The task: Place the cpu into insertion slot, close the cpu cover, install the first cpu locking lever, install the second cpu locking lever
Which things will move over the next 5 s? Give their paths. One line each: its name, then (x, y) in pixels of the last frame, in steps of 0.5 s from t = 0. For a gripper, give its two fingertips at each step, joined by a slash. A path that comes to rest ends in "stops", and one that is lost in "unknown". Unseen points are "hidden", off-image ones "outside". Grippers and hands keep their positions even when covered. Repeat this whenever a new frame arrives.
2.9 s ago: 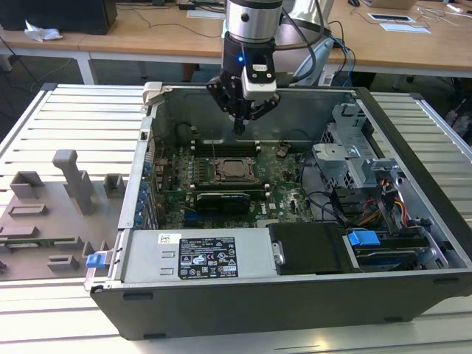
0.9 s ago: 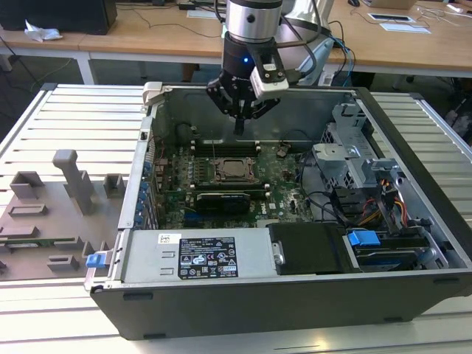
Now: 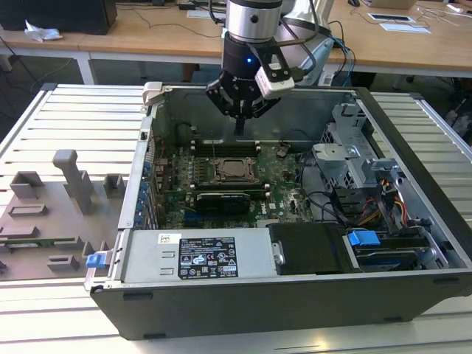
gripper: (239, 134)/(239, 134) (239, 134)/(239, 134) (239, 134)/(239, 134) (240, 134)/(239, 134) (240, 134)/(239, 134) (240, 134)/(239, 134) (238, 134)/(238, 134) (232, 134)/(232, 134) (222, 134)/(222, 134) (212, 134)/(212, 134) (208, 135)/(208, 135)

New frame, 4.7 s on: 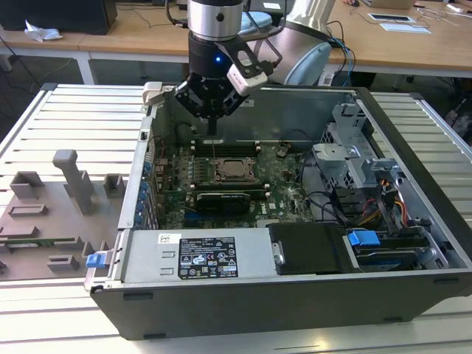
metal CPU locking lever: (213, 145) (213, 145) (213, 145) (213, 145) (213, 145) (213, 145) (214, 145) (215, 145) (215, 145) (219, 147) (226, 150)

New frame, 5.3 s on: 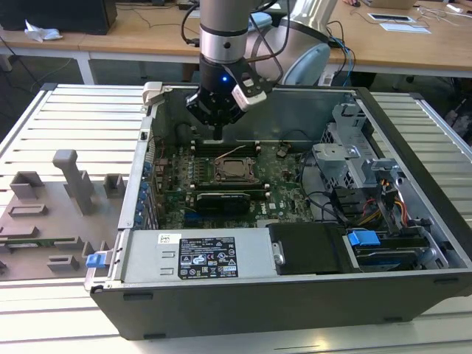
gripper: (218, 139)/(217, 139) (218, 139)/(218, 139) (221, 142)/(221, 142) (223, 146)/(222, 146) (225, 149)/(225, 149) (232, 151)/(232, 151) (237, 153)/(237, 153) (238, 156)/(238, 156) stops

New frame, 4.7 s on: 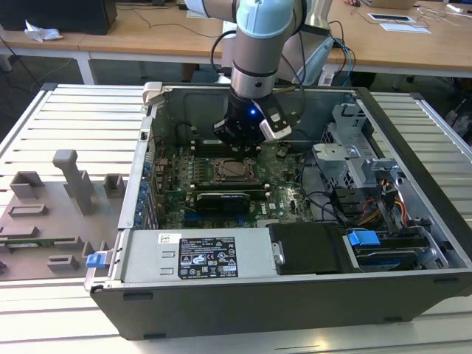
gripper: (240, 158)/(239, 158) (240, 155)/(240, 155) (240, 156)/(240, 156) (241, 162)/(241, 162) (241, 163)/(241, 163) (241, 159)/(241, 159) (242, 153)/(242, 153) (243, 147)/(243, 147) (244, 141)/(243, 141) stops

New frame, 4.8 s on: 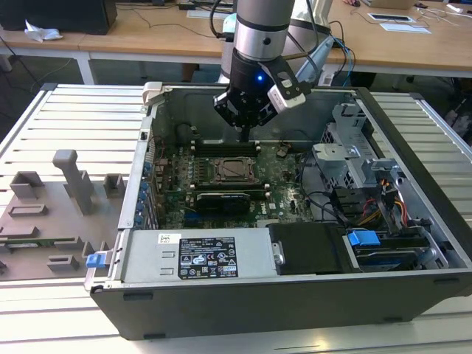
gripper: (244, 141)/(243, 141) (244, 141)/(243, 141) (244, 142)/(244, 142) (245, 147)/(244, 147) (245, 152)/(244, 152) (245, 157)/(244, 157) (244, 163)/(244, 163) (244, 166)/(244, 166) (243, 168)/(243, 168) stops

